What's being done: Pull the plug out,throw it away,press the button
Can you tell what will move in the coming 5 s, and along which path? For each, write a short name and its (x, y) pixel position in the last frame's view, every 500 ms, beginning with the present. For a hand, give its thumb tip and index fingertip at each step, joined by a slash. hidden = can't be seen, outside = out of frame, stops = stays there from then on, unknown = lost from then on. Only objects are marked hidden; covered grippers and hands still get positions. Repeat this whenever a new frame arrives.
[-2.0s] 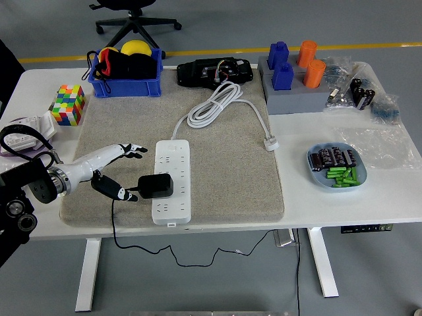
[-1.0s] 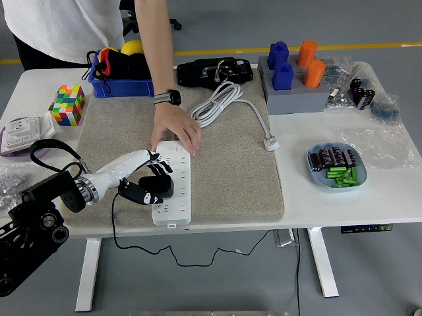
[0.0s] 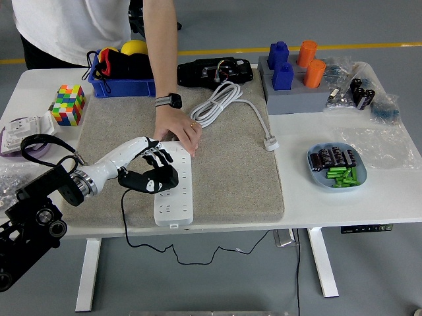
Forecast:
black power adapter plug: (160, 178) (140, 155) (123, 160) (129, 158) stops
white and black robot hand: (162, 186)/(172, 161) (141, 160)/(148, 136) (126, 162)/(132, 139) (138, 158)/(145, 121) (167, 159)/(173, 126) (166, 148)/(176, 145) (166, 145)/(177, 145) (165, 147)/(175, 147) (165, 148)/(176, 149) (166, 142)/(176, 143) (149, 108)/(161, 108)
human hand with wristwatch on the right: (155, 145)/(193, 155) (157, 143)/(193, 155) (168, 140)/(193, 152) stops
human hand on the left: outside outside outside outside (1, 37)/(0, 41) (1, 36)/(0, 41) (1, 37)/(0, 42) (1, 38)/(0, 42) (2, 39)/(0, 45) (3, 41)/(0, 47) (6, 42)/(0, 51)

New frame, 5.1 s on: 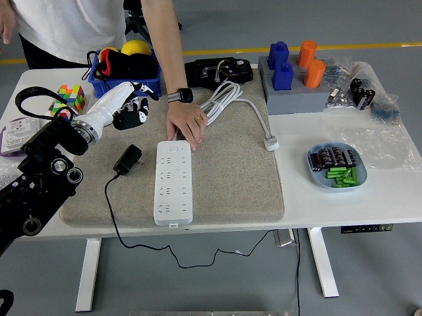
white and black robot hand: (145, 101)/(158, 99) (108, 120)/(104, 92) (80, 106)/(65, 78) (70, 103)/(50, 77) (66, 105)/(43, 81) (64, 112)/(42, 88) (69, 117)/(47, 94) (74, 121)/(52, 98) (72, 127)/(50, 106) (69, 130)/(47, 110) (68, 126)/(45, 106)
human hand with wristwatch on the right: (170, 140)/(194, 150) (101, 61)/(119, 61) outside outside outside outside outside outside outside outside outside

